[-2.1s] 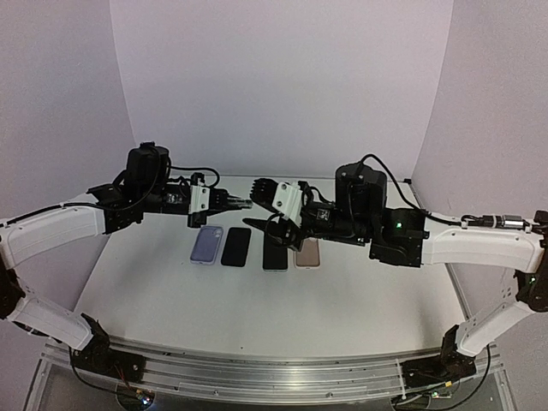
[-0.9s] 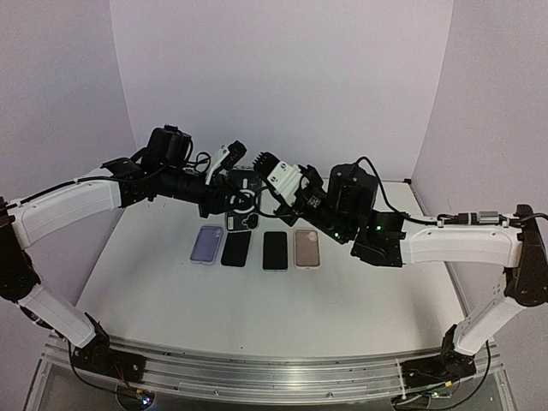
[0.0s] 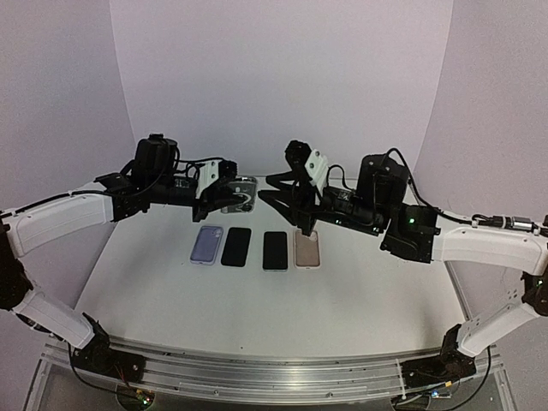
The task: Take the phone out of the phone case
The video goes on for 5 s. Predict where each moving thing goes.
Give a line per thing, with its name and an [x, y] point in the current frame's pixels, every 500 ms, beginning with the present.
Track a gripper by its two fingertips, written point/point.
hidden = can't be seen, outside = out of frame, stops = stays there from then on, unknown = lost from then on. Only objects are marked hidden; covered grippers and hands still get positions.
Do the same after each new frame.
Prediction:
black phone: [239, 195] [240, 190] [240, 184] [243, 182] [248, 182] [251, 190] [252, 199] [251, 197] [247, 202] [247, 184] [244, 184]
clear phone case with white ring: [239, 194] [240, 190] [240, 185] [243, 183] [248, 183] [251, 190] [252, 199] [251, 197] [247, 202] [247, 184] [244, 185]
robot's left gripper: [243, 196]/[243, 199] [242, 180]/[242, 182] [244, 173]/[244, 175] [247, 178]/[247, 180] [251, 179]/[252, 182] [255, 180]/[256, 183] [256, 202]/[257, 205] [257, 201]/[258, 203] [252, 203]/[253, 204] [253, 175]/[254, 177] [249, 196]/[249, 199]
robot's right gripper: [261, 192]/[268, 180] [255, 195]/[267, 194] [250, 208]/[256, 209] [253, 208]/[254, 208] [254, 191]/[254, 191] [267, 207]/[273, 202] [264, 191]/[273, 174] [267, 183]/[269, 178] [264, 181]/[268, 176] [229, 231]/[231, 226] [266, 191]/[273, 177]

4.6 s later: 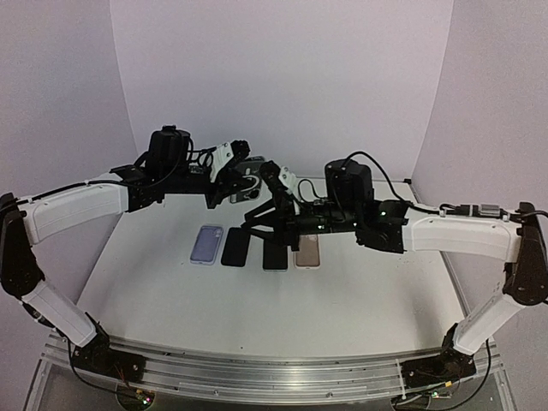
black phone: [247, 180] [243, 185] [244, 190] [241, 188] [245, 189] [248, 191] [246, 193] [246, 197] [247, 195] [245, 196] [234, 192]
clear phone case with white ring: [247, 180] [243, 187] [244, 192] [241, 189] [245, 190] [248, 192] [246, 193] [246, 196] [247, 194] [245, 194] [234, 190]
robot's left gripper: [251, 180]/[251, 182] [250, 195]/[251, 198] [247, 185]/[247, 187] [245, 183]/[246, 185] [245, 179]/[248, 193] [250, 184]/[251, 188] [247, 196]/[247, 199] [247, 200]/[247, 203] [250, 195]/[250, 197] [247, 200]/[248, 201] [237, 195]/[238, 197]
robot's right gripper: [243, 226]/[246, 218] [268, 180]/[277, 172] [252, 187]/[260, 195] [247, 188]/[248, 190] [253, 190]/[254, 191] [262, 181]/[269, 190] [264, 205]/[274, 178] [256, 197]/[265, 176] [259, 176]/[263, 170] [258, 177]/[262, 172] [245, 174]/[247, 171]

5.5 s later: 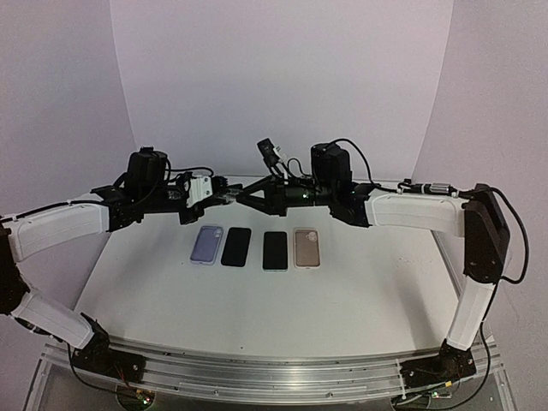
black phone: [226, 193] [220, 211] [219, 206] [222, 218] [228, 245] [237, 199] [246, 153] [255, 107] [254, 105] [252, 103] [251, 101]
clear phone case with white ring: [226, 193] [220, 214] [219, 208] [222, 221] [228, 246] [237, 200] [246, 153] [255, 107] [254, 105] [252, 103] [251, 101]
robot's left gripper: [225, 197]/[226, 200] [223, 207]/[223, 209] [223, 201]/[223, 203] [237, 217]/[235, 227] [242, 244]/[238, 267] [236, 251]/[230, 286] [222, 205]/[230, 225] [244, 157]/[254, 172] [245, 137]/[251, 151] [246, 140]/[247, 143] [247, 141]/[248, 143]
robot's right gripper: [235, 200]/[237, 197] [229, 223]/[232, 227] [224, 221]/[225, 224] [229, 235]/[229, 236] [237, 263]/[238, 264] [259, 282]/[259, 283] [262, 187]/[263, 188] [254, 131]/[255, 132] [245, 124]/[246, 125] stops

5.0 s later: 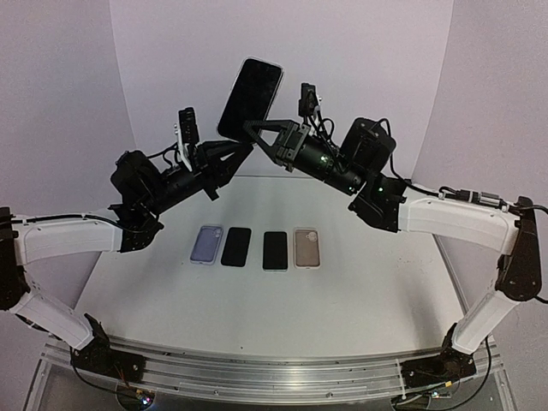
black phone: [251, 101] [268, 148] [310, 205] [352, 233] [346, 240] [340, 247] stops
clear phone case with white ring: [251, 101] [245, 123] [241, 147] [242, 159] [241, 158] [240, 158] [240, 158] [240, 158] [243, 152] [229, 141] [216, 136]
robot's left gripper: [248, 142]/[249, 144] [226, 153]/[227, 154] [222, 185]/[222, 186] [224, 194]/[224, 195] [222, 193]/[222, 193] [222, 193]/[222, 193] [222, 193]/[222, 193] [222, 193]/[222, 193] [226, 188]/[226, 188] [226, 183]/[226, 183] [224, 174]/[224, 174]
robot's right gripper: [246, 126]/[246, 127] [264, 168]/[265, 169] [325, 212]/[326, 213] [350, 239]/[351, 241] [345, 244]/[346, 246] [345, 255]/[349, 261] [346, 249]/[355, 259] [349, 245]/[362, 255] [290, 144]/[306, 153] [248, 160]/[259, 171] [249, 166]/[256, 173]

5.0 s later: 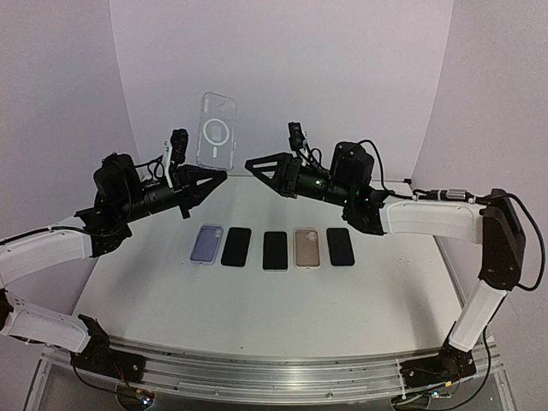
clear phone case with white ring: [217, 132] [212, 197] [209, 248] [209, 248] [210, 244] [210, 241] [206, 241] [220, 234] [232, 232] [233, 233] [310, 217]
robot's left gripper: [224, 174]/[224, 174] [224, 177]/[224, 177] [206, 198]/[228, 214] [200, 235]/[225, 250] [202, 237]/[225, 250] [205, 240]/[223, 249] [210, 236]/[215, 238] [214, 231]/[215, 232] [232, 225]/[232, 226] [233, 229]/[232, 230] [227, 182]/[237, 209]
robot's right gripper: [248, 164]/[255, 171] [243, 149]/[251, 160] [250, 183]/[266, 194] [266, 204]/[285, 213] [269, 206]/[289, 214] [270, 205]/[289, 214] [269, 205]/[289, 214] [268, 208]/[288, 214] [269, 221]/[285, 210] [248, 235]/[250, 233] [327, 218]/[329, 219]

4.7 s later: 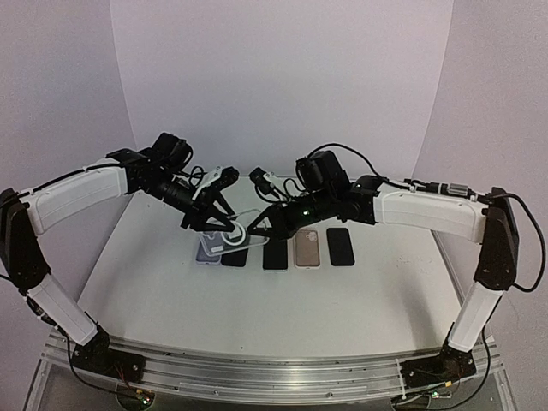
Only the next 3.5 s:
clear phone case with white ring: [234, 233] [340, 223] [380, 243] [372, 247] stops
robot's left gripper: [235, 218]/[233, 229] [222, 178]/[236, 202] [217, 184]/[232, 207] [214, 183]/[230, 206] [214, 180]/[230, 203] [214, 180]/[230, 202] [213, 180]/[230, 201] [147, 223]/[173, 223]
robot's right gripper: [252, 229]/[253, 228] [366, 234]/[367, 236] [384, 252]/[384, 254] [368, 245]/[368, 247] [373, 254]/[373, 256] [372, 239]/[371, 263] [381, 245]/[386, 277] [400, 213]/[429, 227]

